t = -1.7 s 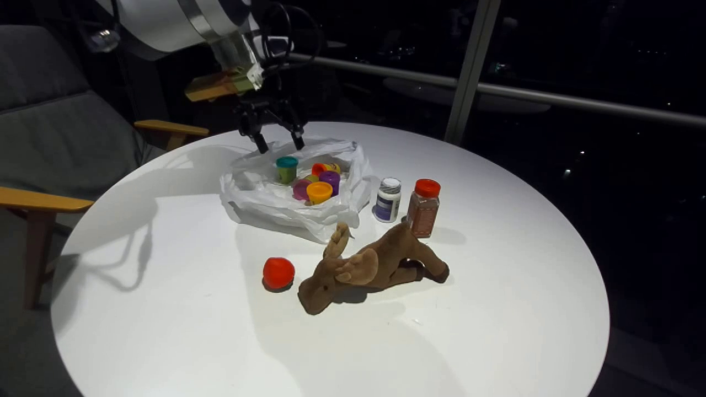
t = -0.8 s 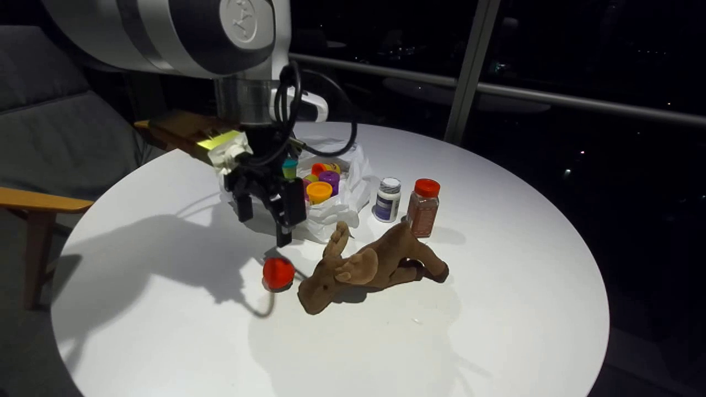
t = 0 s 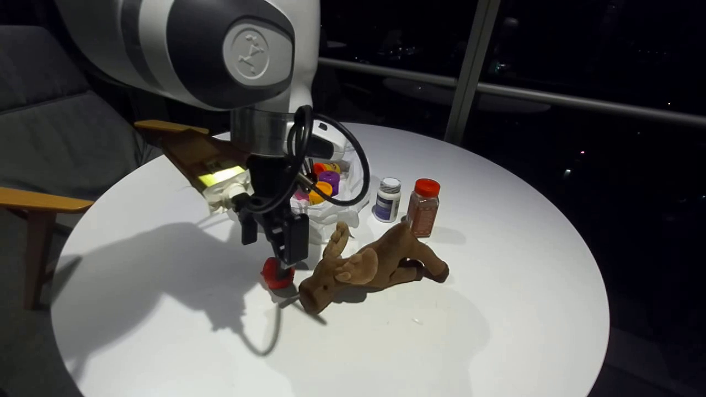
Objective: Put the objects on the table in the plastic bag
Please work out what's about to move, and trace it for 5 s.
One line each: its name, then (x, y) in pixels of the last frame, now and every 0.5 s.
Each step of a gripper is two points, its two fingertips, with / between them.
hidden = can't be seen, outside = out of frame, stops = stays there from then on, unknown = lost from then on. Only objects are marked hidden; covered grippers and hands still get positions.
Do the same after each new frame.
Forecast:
red toy strawberry: (278, 272) (277, 272) (279, 264) (258, 198) (248, 156) (265, 164) (277, 175) (279, 181) stops
gripper: (282, 277)/(250, 245) (285, 286)/(257, 257) (292, 279)/(276, 262) (269, 215)/(253, 201) (262, 146)/(244, 139) (278, 171)/(261, 165) (290, 177)/(272, 171) (313, 158)/(283, 148) (357, 151)/(329, 137) (375, 174)/(350, 155) (384, 182)/(359, 162)

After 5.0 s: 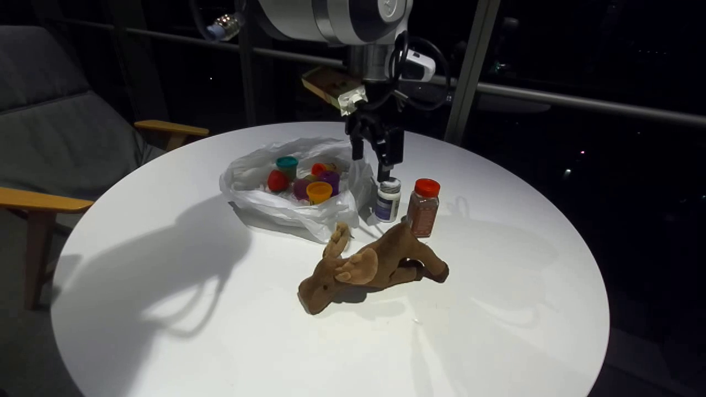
white pill bottle with blue label: (387, 200) (387, 200) (387, 200) (387, 200) (366, 182) (334, 155) (302, 128) (280, 147) (263, 177) (249, 176) (253, 175)
gripper: (384, 182)/(359, 162) (390, 192)/(365, 171) (400, 190)/(374, 170) (400, 197)/(376, 177) (396, 200)/(383, 189) (391, 187)/(377, 177) (335, 125)/(319, 120) (278, 142)/(262, 137) (272, 173)/(256, 168) (258, 173)/(240, 168) (267, 172)/(250, 168)

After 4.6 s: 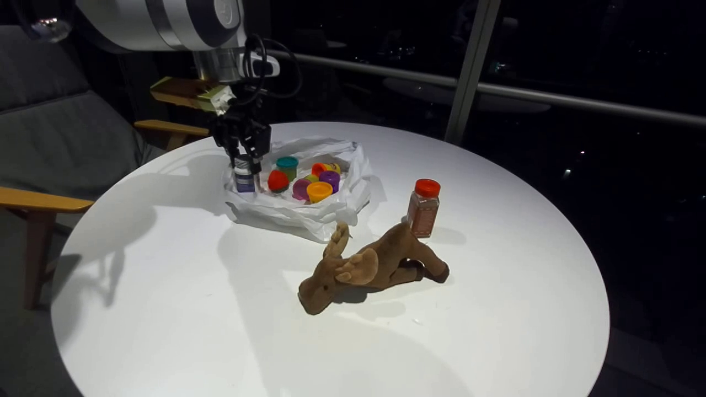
white pill bottle with blue label: (246, 175) (254, 175) (263, 175) stops
spice jar with red lid: (422, 208) (422, 208) (422, 208) (422, 208) (422, 208) (422, 208) (422, 208) (422, 208) (423, 210) (427, 187) (396, 174)
gripper: (256, 172)/(239, 167) (272, 172)/(255, 168) (283, 172)/(265, 166) (313, 153)/(284, 137) (380, 181)/(348, 160) (407, 193)/(375, 171) (423, 189)/(394, 167) (432, 199)/(405, 177) (435, 205)/(419, 192) (437, 191)/(421, 180) (384, 113)/(367, 111)

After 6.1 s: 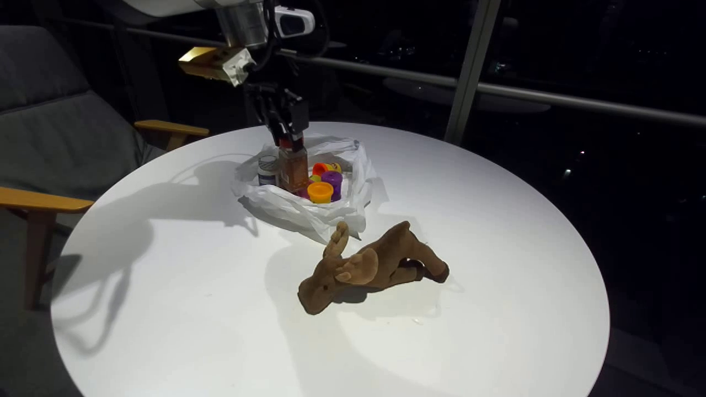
spice jar with red lid: (292, 164) (280, 174) (267, 184) stops
brown plush moose: (372, 266) (372, 266) (372, 266) (372, 266) (372, 266) (372, 266) (372, 266) (372, 266) (380, 250) (396, 212) (341, 105)
gripper: (298, 150)/(283, 145) (285, 171)/(268, 164) (276, 176)/(259, 169) (312, 160)/(281, 149) (343, 198)/(308, 181) (356, 248)/(321, 222) (350, 272)/(316, 243) (365, 286)/(336, 259) (372, 275)/(361, 265) (388, 224)/(384, 221) (333, 109)/(328, 108)

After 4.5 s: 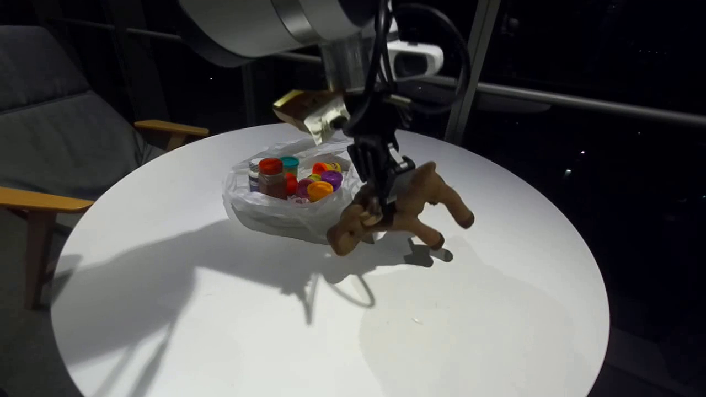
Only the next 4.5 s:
brown plush moose: (397, 210) (337, 105) (287, 110) (296, 134) (295, 151) (301, 161) (306, 167) stops
gripper: (389, 217)/(385, 214) (326, 106)/(322, 105) (288, 114)/(283, 115) (300, 134)/(294, 136) (302, 146)/(297, 148) (314, 154)/(299, 158) (319, 126)/(280, 136) (279, 78)/(227, 81) (201, 46)/(134, 36) outside

